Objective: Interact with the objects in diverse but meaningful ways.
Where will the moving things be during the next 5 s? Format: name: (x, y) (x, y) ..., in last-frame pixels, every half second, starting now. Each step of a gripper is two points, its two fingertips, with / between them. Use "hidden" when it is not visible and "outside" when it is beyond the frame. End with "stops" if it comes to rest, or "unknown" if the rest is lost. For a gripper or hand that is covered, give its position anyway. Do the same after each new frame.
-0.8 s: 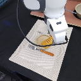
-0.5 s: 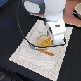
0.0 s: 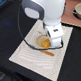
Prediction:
golden toy bread loaf: (49, 42) (49, 42) (49, 42) (49, 42) (51, 40) (50, 37) (46, 38) hidden hidden hidden (32, 64)
gripper: (52, 44)/(48, 35) (50, 45)/(47, 36) (50, 45)/(47, 36) (49, 43)/(47, 38) (52, 43)/(50, 37) (52, 38)/(51, 31) (43, 44)/(44, 36) (34, 58)/(35, 50) (30, 66)/(32, 58) (32, 68)/(34, 56) (37, 65)/(39, 52)

